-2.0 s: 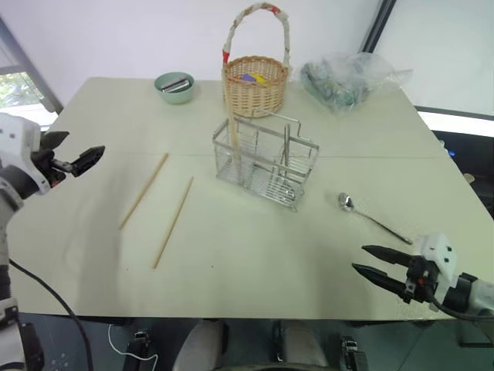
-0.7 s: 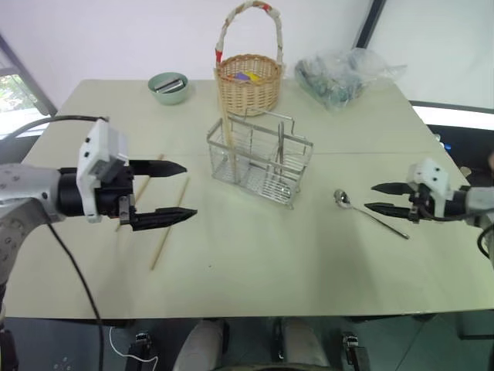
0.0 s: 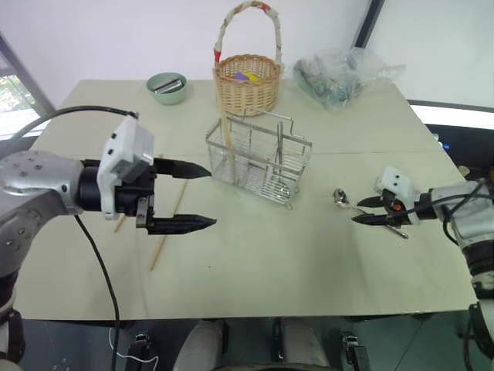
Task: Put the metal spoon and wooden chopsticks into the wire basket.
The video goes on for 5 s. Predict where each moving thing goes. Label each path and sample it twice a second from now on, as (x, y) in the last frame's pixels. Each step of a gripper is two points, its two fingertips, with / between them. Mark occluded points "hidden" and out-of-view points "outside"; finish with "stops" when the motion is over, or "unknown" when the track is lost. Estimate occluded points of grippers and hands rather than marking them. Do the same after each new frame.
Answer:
metal spoon: (369, 213) (365, 217) (362, 161) (291, 100) (275, 144) (268, 163) (266, 164) (269, 164) stops
wooden chopstick: (139, 192) (137, 194) (137, 194) (134, 195) (134, 195) (134, 195) (134, 195) (134, 194) (135, 180) (131, 119) (171, 44)
left gripper: (211, 174)/(217, 221) (217, 164)/(222, 213) (210, 152)/(219, 196) (204, 136)/(215, 182) (194, 126)/(208, 171) (148, 110)/(172, 138) (144, 146)/(153, 154) (150, 173)/(156, 178) (145, 164)/(148, 167) (129, 98)/(132, 100) (157, 9)/(161, 9)
right gripper: (356, 204)/(351, 219) (354, 213)/(352, 216) (357, 155)/(355, 160) (288, 96)/(285, 101) (280, 98)/(267, 107) (317, 64)/(305, 82) (320, 136)/(317, 165) (315, 183)/(316, 216) (318, 183)/(316, 214) (322, 184)/(319, 215) (325, 182)/(320, 210)

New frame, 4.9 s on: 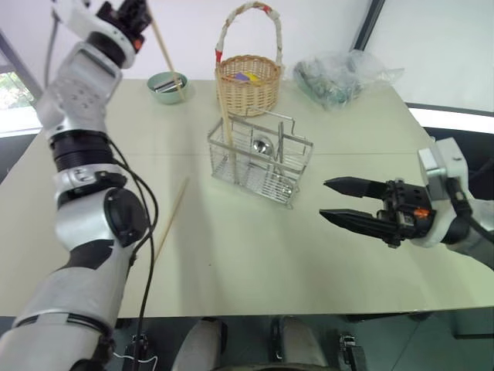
wooden chopstick: (160, 40) (218, 61) (228, 114) (228, 126) (229, 126) (230, 127) (229, 127) (228, 126) stops
wooden chopstick: (170, 223) (170, 223) (170, 223) (170, 223) (170, 223) (172, 222) (178, 182) (188, 117) (198, 53) (214, 80) (220, 112)
left gripper: (142, 0)/(146, 0) (215, 44)/(219, 45) (214, 53)/(241, 51) (176, 94)/(189, 97) (182, 164)/(191, 168) (188, 185)/(201, 192) (189, 149)/(193, 151) (184, 81)/(188, 82) (179, 14)/(184, 14) (179, 18)/(192, 24) (160, 48)/(186, 64)
right gripper: (323, 182)/(319, 211) (331, 181)/(323, 207) (330, 179)/(322, 204) (319, 188)/(312, 214) (313, 195)/(307, 221) (315, 196)/(308, 221) (319, 194)/(311, 219) (321, 192)/(313, 218) (323, 191)/(315, 216) (331, 187)/(321, 212) (339, 182)/(328, 205)

